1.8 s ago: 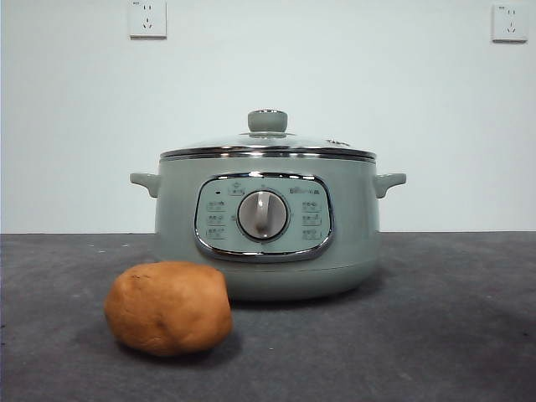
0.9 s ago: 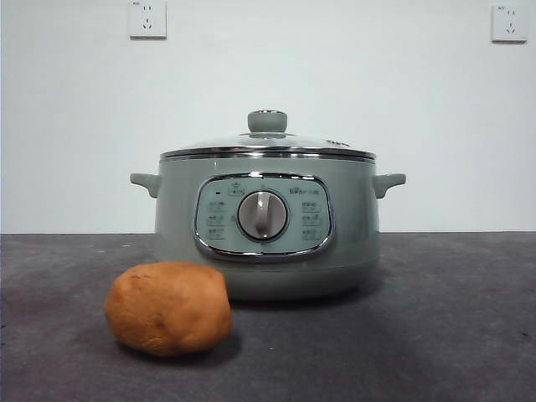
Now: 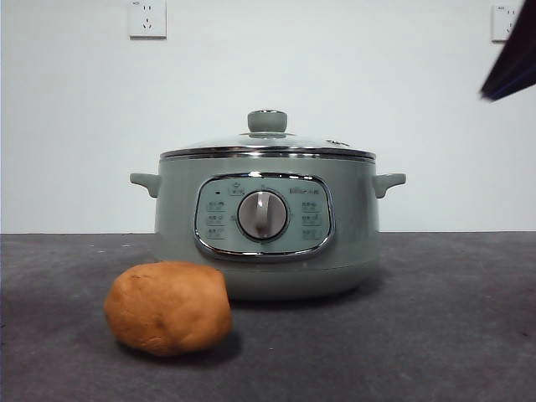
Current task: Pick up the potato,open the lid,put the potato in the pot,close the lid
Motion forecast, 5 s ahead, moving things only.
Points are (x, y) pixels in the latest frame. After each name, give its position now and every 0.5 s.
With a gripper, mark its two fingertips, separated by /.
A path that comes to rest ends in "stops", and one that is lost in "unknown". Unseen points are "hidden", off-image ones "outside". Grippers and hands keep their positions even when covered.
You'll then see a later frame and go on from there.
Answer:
orange-brown potato: (168, 308) (168, 308) (168, 308) (168, 308) (153, 314) (306, 154) (454, 2) hidden hidden hidden (317, 16)
glass lid with green knob: (267, 141) (267, 141) (267, 141) (267, 141) (267, 141) (267, 141) (267, 141) (267, 141) (267, 141) (265, 139) (153, 75)
left gripper: outside outside outside outside outside outside (85, 60)/(136, 5) (210, 93)/(267, 62) (247, 123)/(297, 112) (249, 123)/(288, 119) (141, 46)/(177, 46)
right gripper: (485, 96)/(534, 168) (228, 128)/(327, 195) (131, 194)/(249, 218) (90, 285)/(213, 262) (103, 318)/(190, 284) outside outside outside outside outside (286, 8)/(351, 10)

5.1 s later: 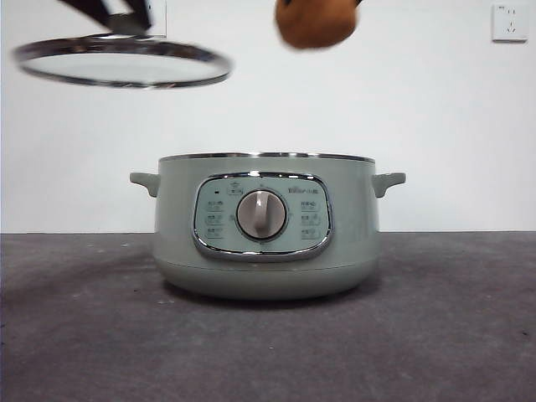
glass lid with green knob: (123, 58) (53, 69) (77, 69) (161, 77) (239, 120) (266, 137) stops
left gripper: (113, 27)/(149, 27) (37, 41)/(76, 42) (61, 40)/(100, 39) (145, 44)/(184, 44) (222, 92)/(262, 90) (250, 119)/(287, 116) (251, 124)/(287, 121) (197, 25)/(250, 2) outside outside outside
right gripper: (286, 8)/(351, 10) (235, 178)/(278, 178) (252, 159)/(315, 162) (343, 0)/(392, 3) outside outside outside outside outside outside outside

